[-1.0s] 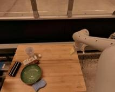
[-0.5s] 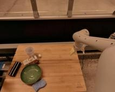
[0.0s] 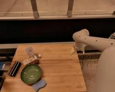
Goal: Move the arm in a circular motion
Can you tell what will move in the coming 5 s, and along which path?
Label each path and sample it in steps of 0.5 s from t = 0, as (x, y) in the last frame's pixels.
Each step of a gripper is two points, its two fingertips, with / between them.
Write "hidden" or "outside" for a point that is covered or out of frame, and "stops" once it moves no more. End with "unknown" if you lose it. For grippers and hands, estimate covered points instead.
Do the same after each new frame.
robot's right gripper: (70, 55)/(81, 51) (70, 55)/(81, 51) (70, 55)/(81, 51) (68, 53)/(79, 49) (58, 51)/(68, 46) (47, 55)/(55, 48) (44, 65)/(52, 56) (55, 69)/(64, 60) (67, 61)/(76, 55) (67, 51)/(76, 46) (58, 48)/(67, 42)

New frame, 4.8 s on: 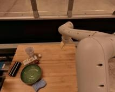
robot's right gripper: (61, 48)/(70, 43) (52, 54)/(59, 46) (51, 66)/(57, 55) (56, 73)/(64, 63) (61, 67)/(70, 59) (66, 56)/(75, 50) (63, 48)/(72, 43) (57, 50)/(65, 43) (51, 58)/(58, 49) (50, 70)/(57, 58) (52, 71)/(61, 61)

